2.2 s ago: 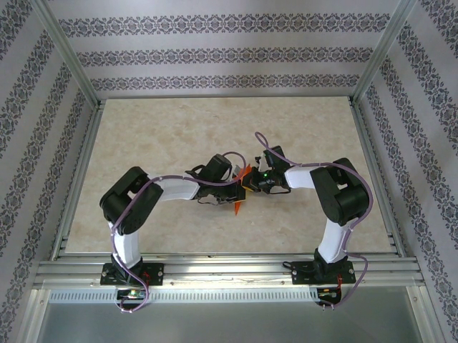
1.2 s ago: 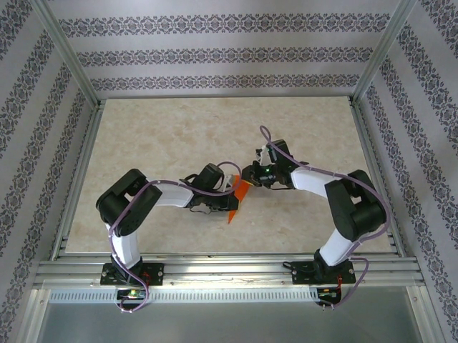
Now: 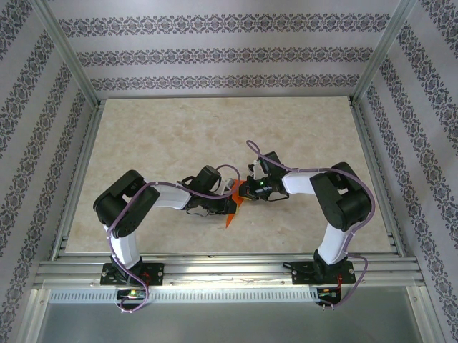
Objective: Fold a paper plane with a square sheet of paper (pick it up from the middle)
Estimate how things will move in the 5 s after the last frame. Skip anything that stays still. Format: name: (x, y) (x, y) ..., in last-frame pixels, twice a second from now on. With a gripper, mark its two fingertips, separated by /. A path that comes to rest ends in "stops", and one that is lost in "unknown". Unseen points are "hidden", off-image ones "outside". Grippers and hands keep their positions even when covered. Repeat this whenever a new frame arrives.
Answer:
robot's left gripper: (236, 212)/(237, 212) (236, 212)/(236, 212) (236, 212)/(236, 212) (236, 212)/(236, 212) (236, 212)/(236, 212) (238, 208)/(240, 207) (241, 204)/(243, 203) (230, 215)/(234, 214) (218, 230)/(219, 230) (234, 206)/(235, 206) (232, 209)/(233, 209)
robot's right gripper: (239, 194)/(239, 194) (247, 184)/(248, 185) (255, 177)/(255, 178) (251, 170)/(252, 170) (242, 187)/(242, 187) stops

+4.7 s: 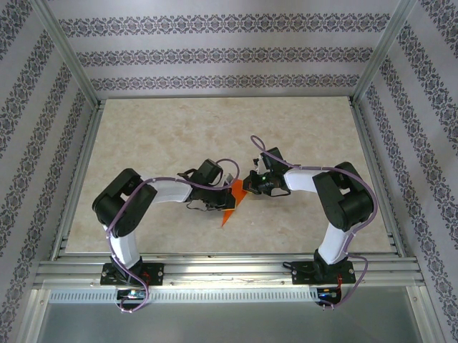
robot's left gripper: (235, 207)/(235, 207) (232, 209)/(232, 209) (231, 210)/(232, 210) (231, 210)/(232, 210) (229, 209)/(231, 208) (218, 198)/(223, 197) (221, 205)/(225, 204) (226, 202)/(230, 201) (225, 205)/(230, 203) (228, 205)/(232, 204) (232, 206)/(235, 204)
robot's right gripper: (243, 188)/(243, 188) (239, 187)/(240, 188) (234, 200)/(235, 200) (251, 182)/(252, 182) (251, 172)/(253, 173) (244, 191)/(246, 192) (243, 192)/(246, 194) (242, 196)/(245, 198) (241, 199)/(244, 200) stops

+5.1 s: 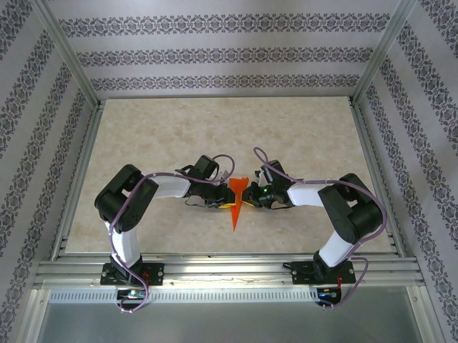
orange folded paper: (237, 197) (237, 197) (228, 190) (220, 186) (220, 188) (221, 192) stops
robot's left gripper: (233, 205)/(236, 203) (234, 203)/(235, 203) (222, 186)/(223, 185) (218, 190)/(219, 189) (218, 192)/(219, 191) (214, 195)/(220, 194) (206, 193)/(217, 192) (216, 191)/(225, 189) (215, 196)/(225, 194) (216, 199)/(224, 197) (214, 202)/(223, 200)
robot's right gripper: (241, 200)/(242, 201) (241, 200)/(242, 201) (238, 191)/(242, 193) (223, 190)/(228, 192) (223, 192)/(225, 194) stops

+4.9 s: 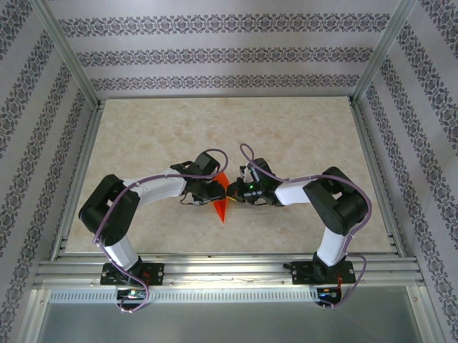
orange folded paper: (220, 193) (220, 192) (220, 193) (220, 193) (223, 189) (225, 187) (224, 186) (221, 186) (221, 187) (224, 187) (225, 183)
robot's left gripper: (214, 200)/(222, 199) (215, 205)/(221, 203) (218, 204)/(223, 203) (220, 203)/(223, 202) (223, 198)/(224, 198) (223, 196)/(225, 196) (221, 193)/(221, 194) (217, 195)/(219, 195) (216, 197)/(219, 197) (216, 196)/(223, 196) (215, 192)/(226, 191)
robot's right gripper: (225, 194)/(225, 194) (225, 193)/(225, 194) (225, 195)/(225, 195) (226, 195)/(226, 195) (233, 187)/(236, 189) (253, 187)/(256, 190) (254, 190)/(257, 192) stops

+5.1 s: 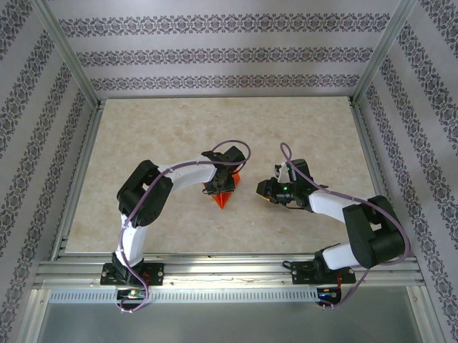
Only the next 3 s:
robot's left gripper: (215, 191)/(226, 189) (216, 186)/(227, 185) (212, 167)/(230, 166) (147, 165)/(174, 164) (134, 172)/(159, 173) (132, 161)/(157, 160) (132, 161)/(157, 160)
robot's right gripper: (255, 190)/(258, 193) (259, 186)/(262, 189) (276, 170)/(284, 173) (305, 159)/(329, 166) (295, 166)/(319, 166) (302, 155)/(326, 158) (301, 155)/(325, 158)

